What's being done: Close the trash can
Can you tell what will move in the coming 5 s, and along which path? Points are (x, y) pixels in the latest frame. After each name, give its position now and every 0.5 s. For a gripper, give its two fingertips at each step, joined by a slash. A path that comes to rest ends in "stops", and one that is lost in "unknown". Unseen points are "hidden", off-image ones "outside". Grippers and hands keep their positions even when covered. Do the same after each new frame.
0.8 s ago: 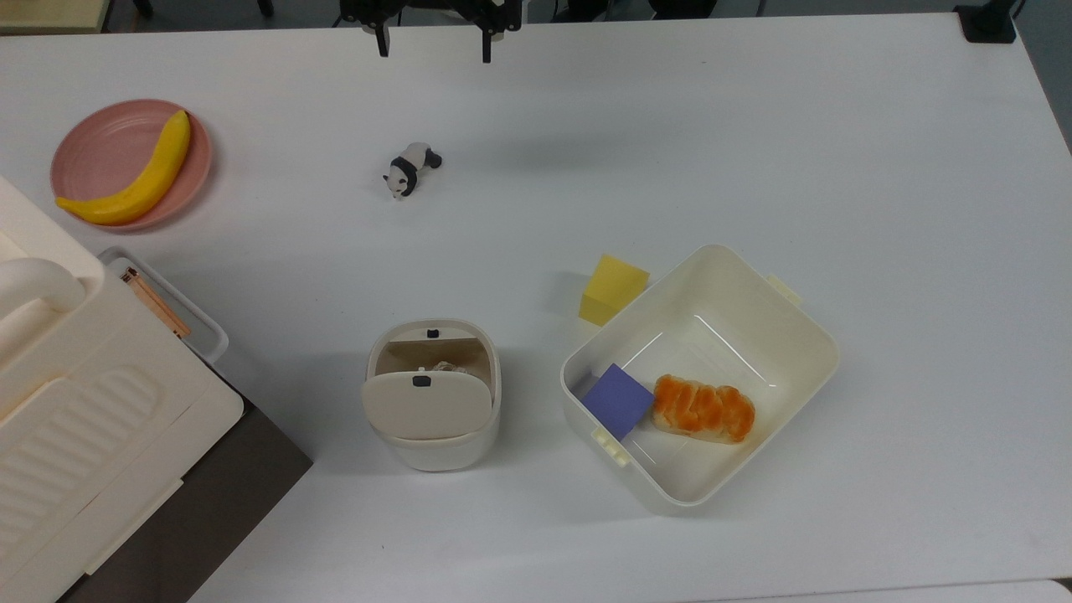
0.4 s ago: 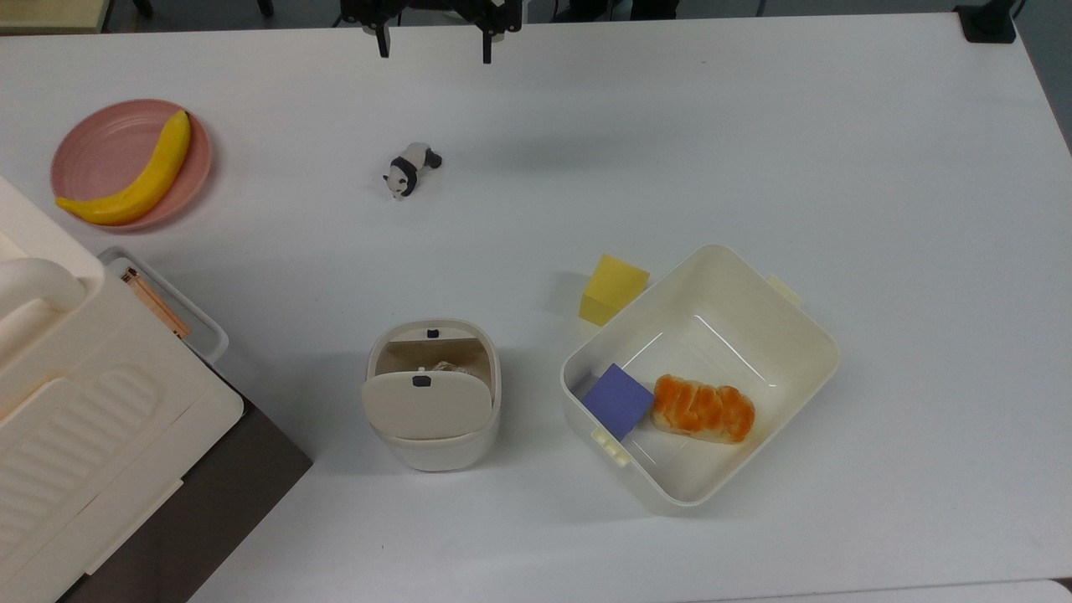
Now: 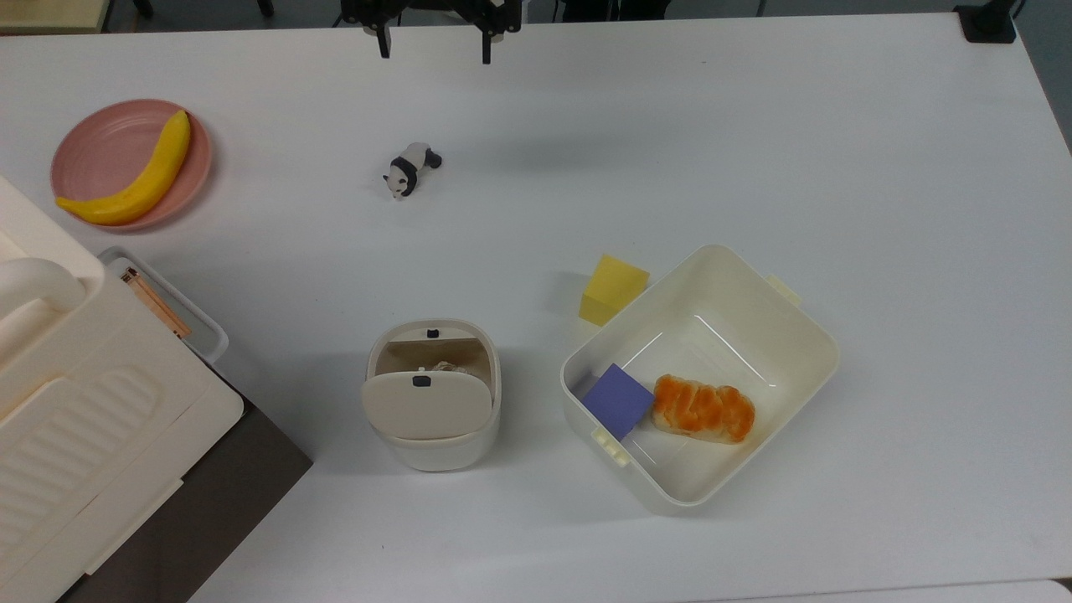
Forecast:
white trash can lid: (427, 405) (427, 405) (427, 405) (427, 405) (427, 405) (427, 405) (427, 405) (428, 391) (431, 381) stops
gripper: (395, 58)/(484, 62) (428, 68)/(458, 69) (443, 69)/(444, 69) (432, 137)/(432, 137) (409, 269)/(410, 269) (377, 360)/(378, 360) (390, 401)/(391, 401) (400, 389)/(401, 389) (418, 373)/(418, 373) (437, 375)/(438, 375) (432, 287)/(433, 287)

